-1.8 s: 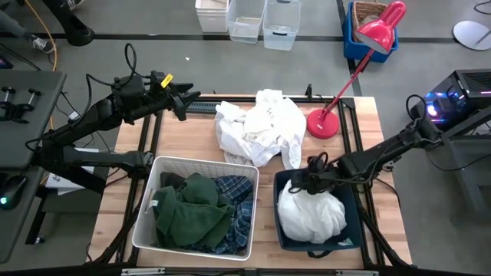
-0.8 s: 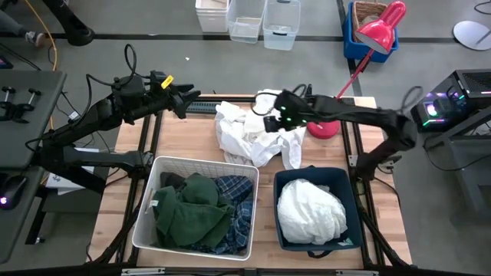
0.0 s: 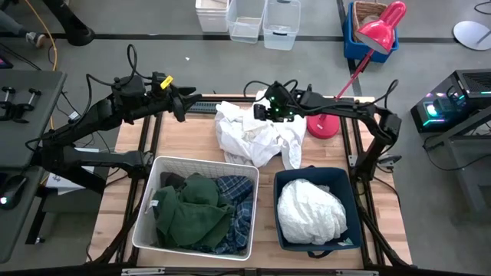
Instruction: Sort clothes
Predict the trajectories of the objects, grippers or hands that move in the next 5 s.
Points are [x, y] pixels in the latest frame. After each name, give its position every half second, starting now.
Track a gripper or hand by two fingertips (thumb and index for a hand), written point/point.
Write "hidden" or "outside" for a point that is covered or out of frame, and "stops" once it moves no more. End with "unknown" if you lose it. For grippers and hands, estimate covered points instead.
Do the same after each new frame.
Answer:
small white cloth: [262, 125] [263, 125] [265, 126] [273, 135] [309, 184] [310, 207] stops
robot's right gripper: [257, 117]/[266, 119] [256, 121]/[265, 120] [258, 121]/[259, 121] [273, 104]/[273, 104] [333, 153]/[333, 153] [317, 210]/[317, 210] [314, 216]/[318, 212] [325, 218]/[329, 209] [285, 154]/[293, 148] [265, 132]/[274, 131] [269, 139]/[270, 139]

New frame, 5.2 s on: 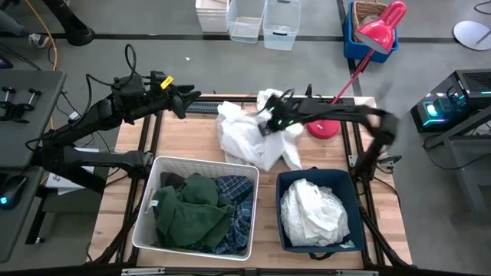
white shirt: [259, 133] [290, 135] [325, 173] [317, 195] [315, 196] [316, 200] [316, 201] [316, 201] [316, 203] [316, 205] [316, 208]
robot's right gripper: [268, 129]/[269, 129] [330, 119]/[330, 119] [327, 183]/[327, 183] [322, 245]/[322, 244] [320, 253]/[323, 246] [321, 244]/[320, 237] [307, 144]/[315, 140] [304, 147]/[305, 147] [309, 168]/[309, 168] [294, 171]/[294, 171] [308, 190]/[308, 190]

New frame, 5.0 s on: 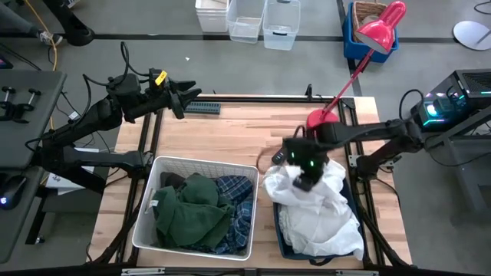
white shirt: [316, 208] [321, 220] [326, 233] [314, 222] [287, 186] [292, 184] stops
dark blue fabric bin: [317, 217] [322, 224] [328, 232] [317, 220] [288, 186] [295, 183] stops
white basket of dark clothes: [196, 208] [196, 208] [196, 208] [194, 206] [188, 203] [183, 202] [183, 202] [183, 202] [183, 202] [183, 202] [182, 213]
robot's left gripper: [196, 83]/[201, 89] [197, 83]/[202, 90] [205, 88]/[210, 94] [205, 88]/[211, 94] [207, 91]/[211, 97] [207, 91]/[212, 98] [207, 84]/[211, 91] [226, 88]/[226, 97] [211, 107]/[211, 109] [204, 127]/[204, 127] [209, 148]/[209, 148]
robot's right gripper: [308, 190]/[308, 190] [311, 215]/[311, 215] [335, 258]/[335, 258] [310, 233]/[310, 233] [278, 200]/[278, 200] [295, 202]/[295, 202] [296, 181]/[296, 181] [291, 151]/[291, 151] [290, 120]/[290, 120] [290, 115]/[290, 115] [297, 127]/[297, 127]

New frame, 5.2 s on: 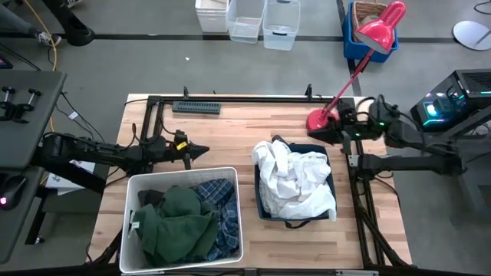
robot's left gripper: [209, 149]/[209, 149] [209, 147]/[209, 147] [209, 147]/[209, 147] [209, 147]/[209, 147] [195, 139]/[195, 139] [171, 131]/[171, 131] [189, 142]/[189, 142] [193, 147]/[193, 147] stops
robot's right gripper: [308, 134]/[308, 134] [333, 133]/[333, 133] [325, 151]/[325, 151] [306, 166]/[306, 166] [313, 161]/[313, 161] stops

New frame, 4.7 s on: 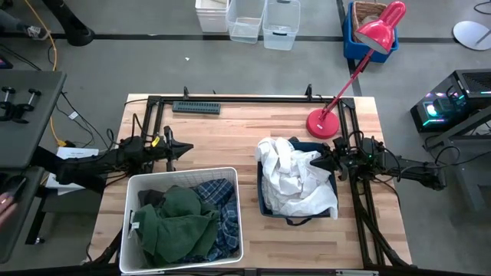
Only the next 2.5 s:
human hand: [0, 201]/[7, 193] [0, 189]/[11, 180] stops

